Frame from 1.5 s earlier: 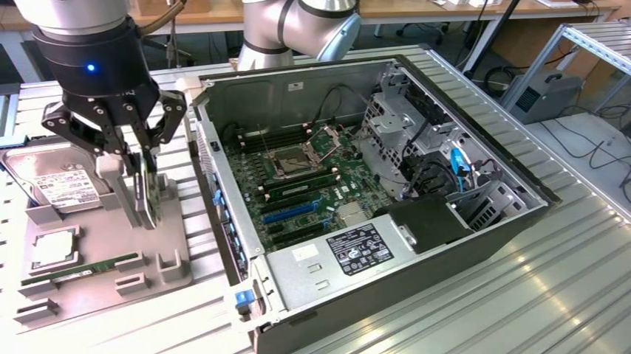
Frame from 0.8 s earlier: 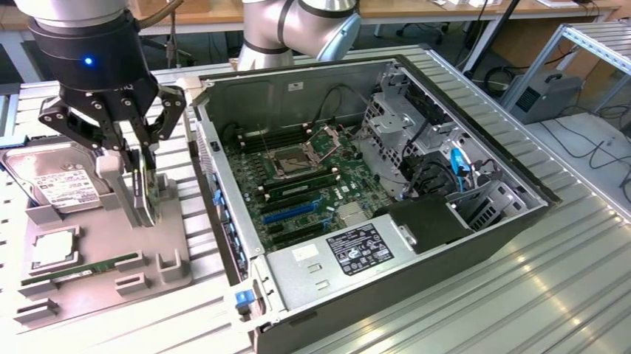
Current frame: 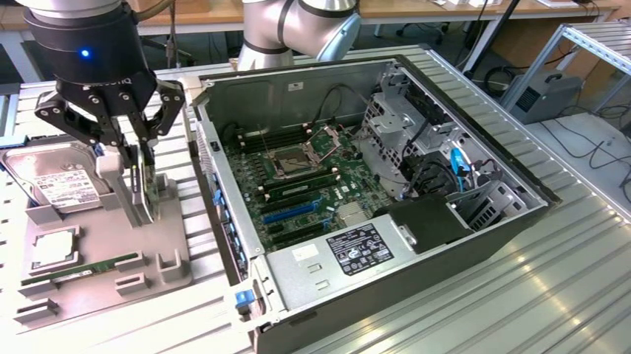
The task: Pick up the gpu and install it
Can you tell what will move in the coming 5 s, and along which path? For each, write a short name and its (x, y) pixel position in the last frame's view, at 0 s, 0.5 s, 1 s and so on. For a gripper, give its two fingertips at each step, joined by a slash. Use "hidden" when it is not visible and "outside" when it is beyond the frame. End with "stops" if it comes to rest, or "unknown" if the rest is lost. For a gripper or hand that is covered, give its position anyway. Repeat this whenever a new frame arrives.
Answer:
graphics card: (145, 183) (144, 181) (143, 178) (142, 176) (140, 173) (139, 170) (138, 167) (137, 164) (135, 161) (134, 158) (133, 155)
gripper: (149, 161)/(134, 163) (148, 158)/(133, 161) (147, 155)/(132, 157) (146, 152)/(131, 154) (145, 149)/(129, 151) (144, 146)/(128, 148) (143, 143)/(127, 145) (142, 139)/(125, 141) (141, 136)/(124, 138) (140, 133)/(123, 135) (139, 130)/(122, 132)

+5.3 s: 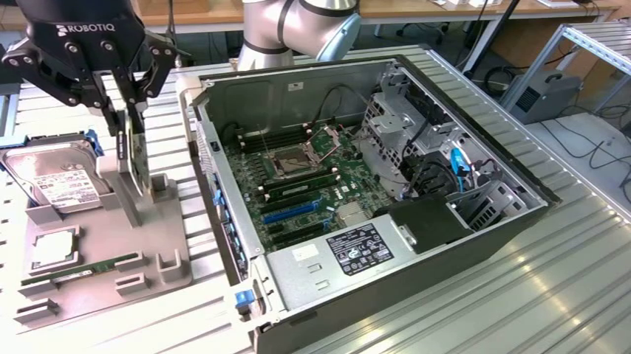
graphics card: (132, 153) (131, 151) (131, 149) (130, 146) (129, 144) (128, 142) (127, 140) (127, 139) (128, 139) stops
gripper: (138, 128)/(121, 131) (137, 125)/(120, 128) (136, 123)/(119, 125) (136, 121)/(118, 123) (135, 118)/(117, 120) (134, 115)/(116, 118) stops

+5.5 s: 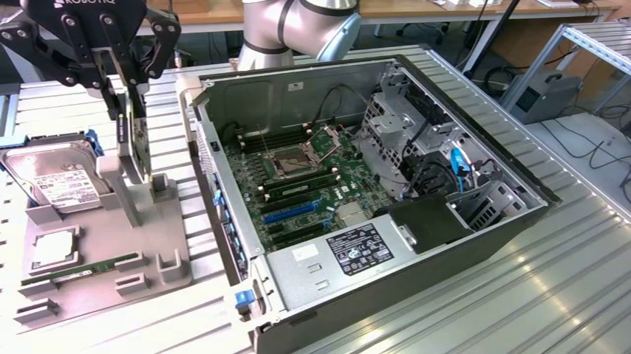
graphics card: (133, 139) (135, 138) (136, 138) (137, 138) (138, 138) (139, 138) (141, 137) (143, 137) (147, 136) (150, 136) (153, 135)
gripper: (139, 112)/(121, 114) (140, 112)/(122, 115) (141, 112)/(123, 115) (142, 112)/(124, 114) (143, 112)/(125, 114) (144, 112)/(126, 114) (146, 112)/(128, 114) (147, 111)/(130, 114) (151, 111)/(133, 113) (154, 110)/(137, 113) (158, 110)/(140, 112)

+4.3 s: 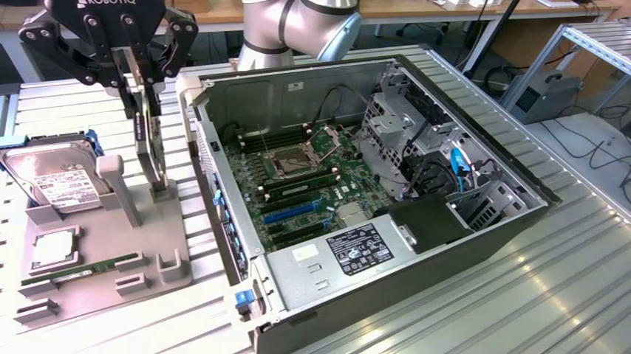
graphics card: (149, 136) (152, 135) (155, 135) (158, 135) (161, 134) (164, 133) (167, 133) (169, 133) (171, 132) (174, 132) (176, 131)
gripper: (153, 111)/(135, 113) (156, 110)/(139, 113) (160, 110)/(142, 112) (162, 110)/(145, 112) (166, 109)/(149, 112) (168, 109)/(151, 111) (170, 109)/(153, 111) (172, 109)/(156, 111) (175, 108)/(158, 110) stops

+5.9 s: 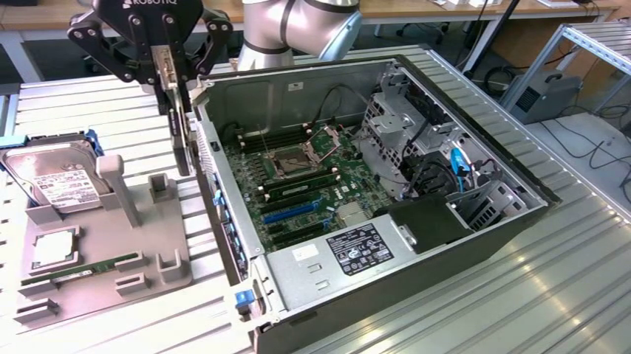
graphics card: (181, 131) (184, 130) (187, 130) (190, 129) (193, 129) (196, 128) (199, 128) (201, 128) (202, 128) stops
gripper: (184, 107)/(168, 109) (188, 107)/(171, 109) (191, 106)/(174, 109) (193, 106)/(177, 108) (195, 106)/(179, 108) (198, 106)/(182, 108) (202, 105)/(186, 107) (204, 105)/(188, 107) (205, 105)/(189, 107) stops

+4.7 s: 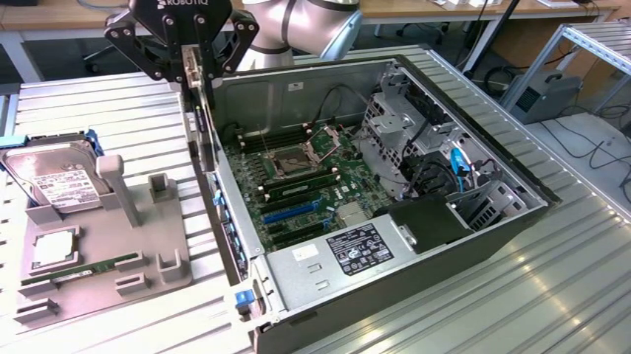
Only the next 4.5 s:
graphics card: (205, 127) (208, 126) (212, 126) (215, 125) (221, 124) (231, 123) (245, 123) (259, 123) (270, 123) (272, 124)
gripper: (208, 105)/(192, 107) (210, 104)/(194, 106) (214, 104)/(198, 106) (217, 103)/(201, 106) (220, 103)/(205, 105) (225, 103)/(210, 105) (240, 102)/(226, 104) (258, 103)/(244, 104) (270, 105)/(257, 107) (272, 106)/(258, 108)

